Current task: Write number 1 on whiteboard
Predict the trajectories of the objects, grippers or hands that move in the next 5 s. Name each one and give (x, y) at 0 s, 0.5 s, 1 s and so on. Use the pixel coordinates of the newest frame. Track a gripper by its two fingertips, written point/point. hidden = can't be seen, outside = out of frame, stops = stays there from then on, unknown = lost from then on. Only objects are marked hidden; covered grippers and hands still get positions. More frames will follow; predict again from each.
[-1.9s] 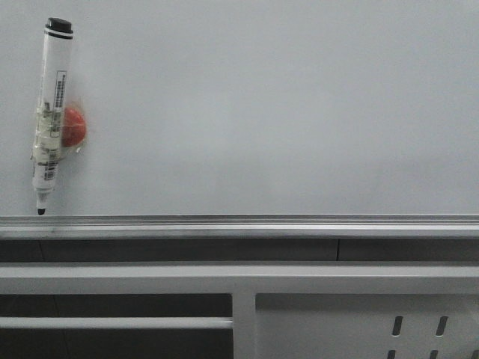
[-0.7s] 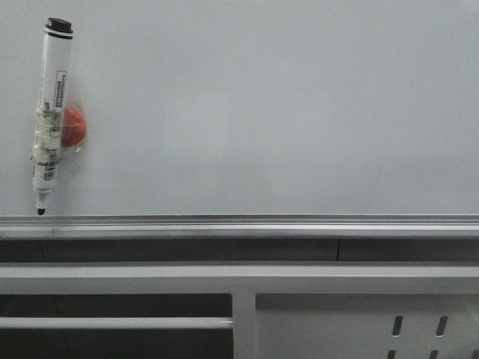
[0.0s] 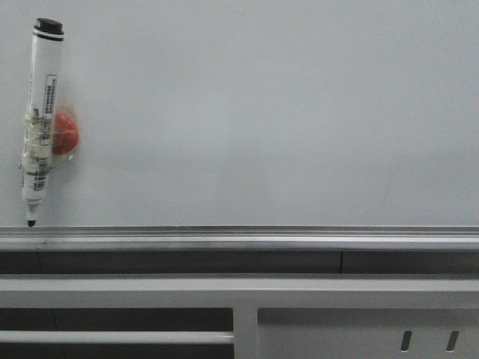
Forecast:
left gripper: outside outside outside outside outside outside outside outside (50, 187)/(22, 166) (85, 220)/(63, 206) (78, 183)/(54, 172)

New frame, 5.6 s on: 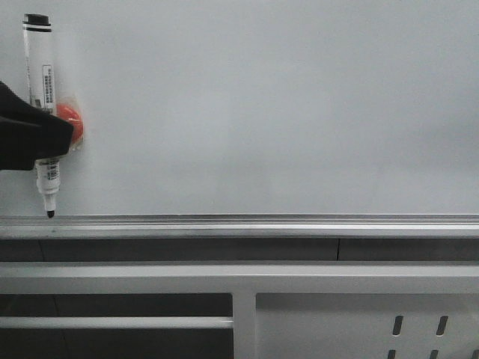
white marker with taped red magnet: (47, 114) (45, 115) (45, 116) (49, 114) (77, 107) (149, 115) (222, 123) (276, 114) (298, 101) (317, 87) (346, 63)
left gripper: (70, 138)/(43, 131) (80, 172)/(49, 154) (94, 189)/(60, 163) (98, 179)/(63, 154) (107, 174)/(76, 153) (175, 216)/(137, 172) (243, 258)/(198, 191) (289, 245)/(245, 177) (307, 229)/(263, 162) (324, 214)/(280, 149) (296, 167)/(250, 117)

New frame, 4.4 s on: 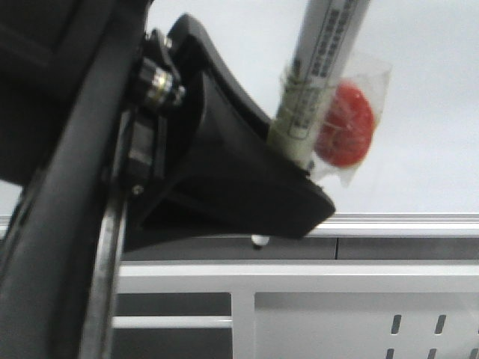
white marker with taped red magnet: (316, 90) (322, 75) (442, 15) (422, 8) (386, 2) (326, 0) (311, 1) (311, 11) (292, 66) (273, 120) (275, 101)
left gripper: (322, 217)/(278, 150) (333, 203)/(284, 146) (146, 22)/(112, 0) outside outside outside outside outside outside outside outside
right gripper: outside outside outside outside outside outside outside outside outside (257, 114)/(252, 80) (269, 61)/(265, 25)

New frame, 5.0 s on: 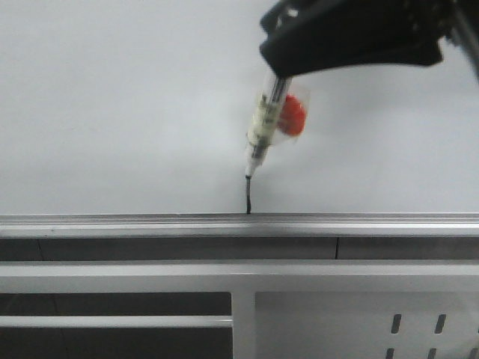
white marker with taped red magnet: (275, 101) (296, 56) (251, 0) (210, 0) (198, 0) (201, 0) (201, 0) (228, 0) (210, 0) (222, 0) (235, 0)
left gripper: outside outside (157, 39)/(127, 11) (169, 58)/(138, 30) (186, 88)/(153, 52) (192, 65)/(159, 33) (192, 69)/(159, 36) (196, 41)/(166, 15) (204, 61)/(172, 31) (205, 60)/(174, 31) (196, 43)/(167, 16)

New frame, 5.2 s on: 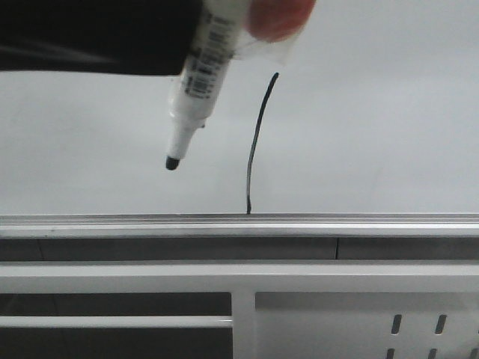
white marker with taped red magnet: (239, 0) (237, 0) (228, 0) (224, 0) (207, 0) (202, 0) (201, 0) (196, 0) (158, 12) (100, 26) (86, 27)
left gripper: (192, 37)/(165, 11) (194, 38)/(166, 12) (197, 41)/(169, 15) (199, 41)/(172, 15) (199, 40)/(171, 14) (199, 40)/(170, 14) (199, 41)/(170, 14) (195, 40)/(166, 14) (155, 64)/(130, 39) (100, 105)/(75, 85) (104, 89)/(78, 78)

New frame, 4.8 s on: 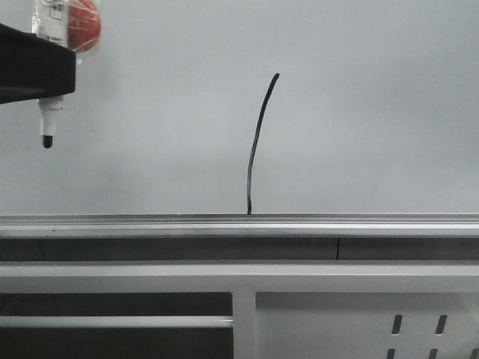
white marker with taped red magnet: (56, 7) (144, 64) (168, 73) (188, 81) (178, 80) (160, 85) (161, 126) (162, 168) (195, 148) (189, 110) (189, 115)
left gripper: (75, 71)/(49, 60) (160, 123)/(135, 112) (192, 145)/(171, 126) (220, 165)/(204, 138) (217, 159)/(201, 135) (213, 151)/(194, 133) (218, 176)/(190, 163) (224, 200)/(187, 193) (259, 194)/(211, 176) (245, 173)/(198, 151) (243, 160)/(204, 150)

